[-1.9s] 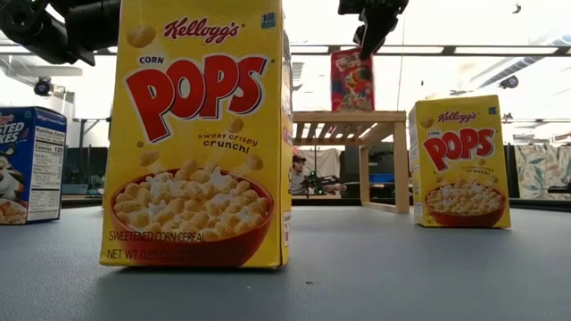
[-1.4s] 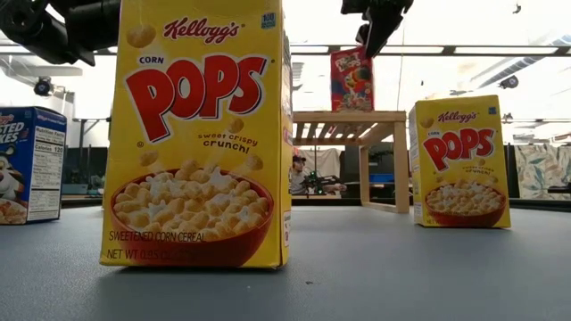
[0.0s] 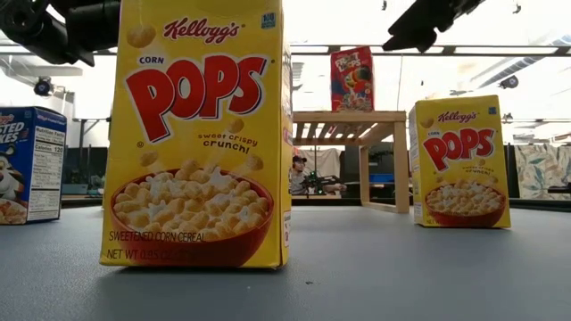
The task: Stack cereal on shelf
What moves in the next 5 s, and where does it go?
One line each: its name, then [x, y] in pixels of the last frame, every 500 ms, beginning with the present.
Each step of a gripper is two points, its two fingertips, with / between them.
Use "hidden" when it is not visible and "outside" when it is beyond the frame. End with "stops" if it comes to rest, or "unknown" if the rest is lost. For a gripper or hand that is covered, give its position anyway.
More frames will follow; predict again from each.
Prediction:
robot's left gripper: [228, 11]/outside [228, 12]/outside [228, 15]/outside [228, 15]/outside [230, 32]/[227, 17] [233, 50]/[230, 35] [218, 68]/[217, 55] [198, 71]/[198, 59] [174, 76]/[174, 65] [162, 82]/[164, 75] [146, 88]/[149, 82]
robot's right gripper: [387, 35]/[382, 50] [374, 68]/[373, 79] [373, 76]/[374, 84] [376, 69]/[376, 79] [376, 51]/[370, 63] [382, 46]/[373, 56] [385, 32]/[373, 44] [392, 16]/[375, 33] [396, 13]/[377, 30] [397, 20]/[378, 35] [396, 21]/[377, 35]

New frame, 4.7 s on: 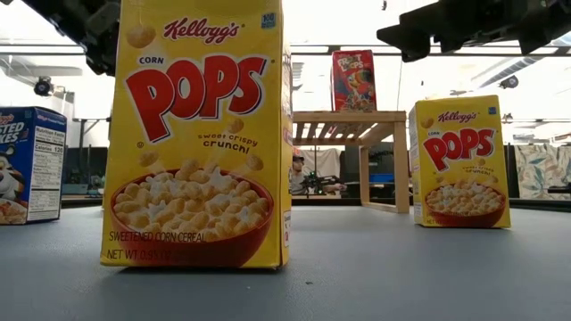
robot's left gripper: [154, 86]/[156, 80] [137, 92]/[141, 87] [134, 92]/[138, 88] [139, 89]/[140, 80] [153, 73]/[153, 63] [124, 89]/[125, 86] [123, 101]/[125, 103] [138, 111]/[140, 110] [151, 117]/[152, 116] [150, 119]/[152, 116] [147, 128]/[146, 127]
robot's right gripper: [397, 20]/[377, 34] [396, 21]/[377, 35] [396, 22]/[377, 35] [394, 33]/[374, 43] [396, 42]/[376, 52] [396, 40]/[376, 50] [395, 39]/[375, 49] [396, 39]/[376, 51] stops

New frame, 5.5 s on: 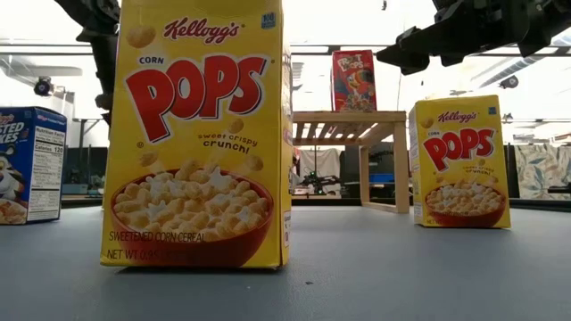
robot's left gripper: [135, 147]/[130, 149] [128, 163]/[125, 163] [128, 146]/[126, 145] [147, 93]/[147, 89] [180, 59]/[180, 53] [224, 64]/[223, 58] [234, 77]/[233, 71] [236, 81]/[235, 73] [228, 74]/[229, 66] [215, 69]/[218, 63] [217, 90]/[223, 84]

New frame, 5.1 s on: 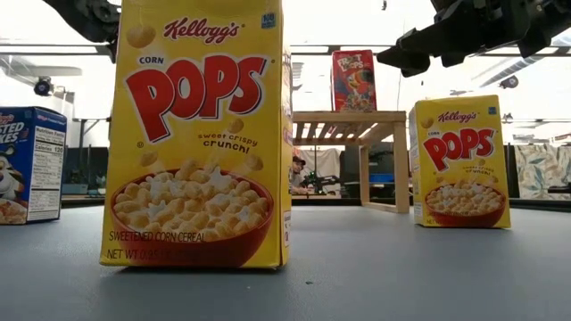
robot's left gripper: [217, 93]/[225, 87] [229, 107]/[237, 99] [233, 105]/[237, 101] [257, 80]/[258, 75] [280, 91]/[279, 86] [279, 103]/[278, 99] [276, 110]/[276, 106] [275, 113]/[275, 108] [260, 109]/[260, 101] [216, 78]/[211, 61] outside

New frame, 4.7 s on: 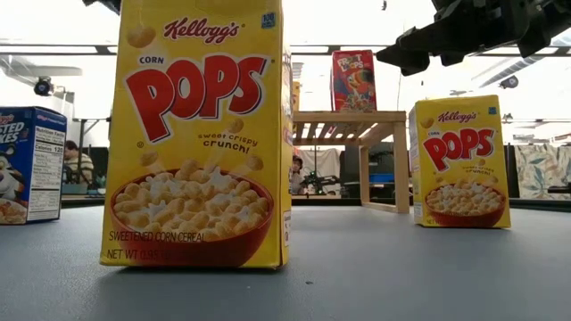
yellow Corn Pops box: [460, 162] [460, 162] [460, 162] [460, 162] [460, 162] [460, 162] [460, 162] [459, 158] [453, 135] [446, 113] [431, 89]
robot's left gripper: [198, 58]/[189, 37] outside outside outside outside outside outside outside stops
robot's right gripper: [397, 43]/[377, 56] [394, 33]/[375, 49] [392, 28]/[376, 53] [403, 38]/[387, 65] [434, 70]/[414, 94] [430, 110]/[414, 129] [428, 62]/[413, 88] [445, 86]/[431, 106] [452, 143]/[438, 152] [461, 158]/[449, 163] [427, 45]/[413, 61]

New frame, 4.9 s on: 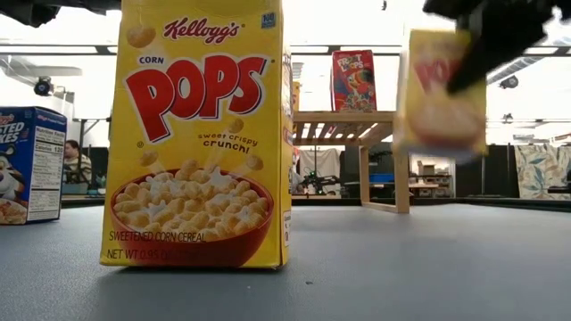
yellow Corn Pops box: [441, 95] [394, 65] [347, 35] [309, 10] [305, 6] [299, 4] [283, 9] [268, 14] [265, 31] [270, 56] [275, 79]
robot's left gripper: outside outside outside outside [268, 20]/outside [274, 11]/outside [273, 17]/[277, 2] [262, 18]/[263, 4] [263, 50]/[262, 38] [275, 83]/[276, 74] [270, 94]/[271, 87]
robot's right gripper: [445, 84]/[430, 98] outside outside outside/[304, 11] outside/[300, 1] outside outside outside outside outside outside

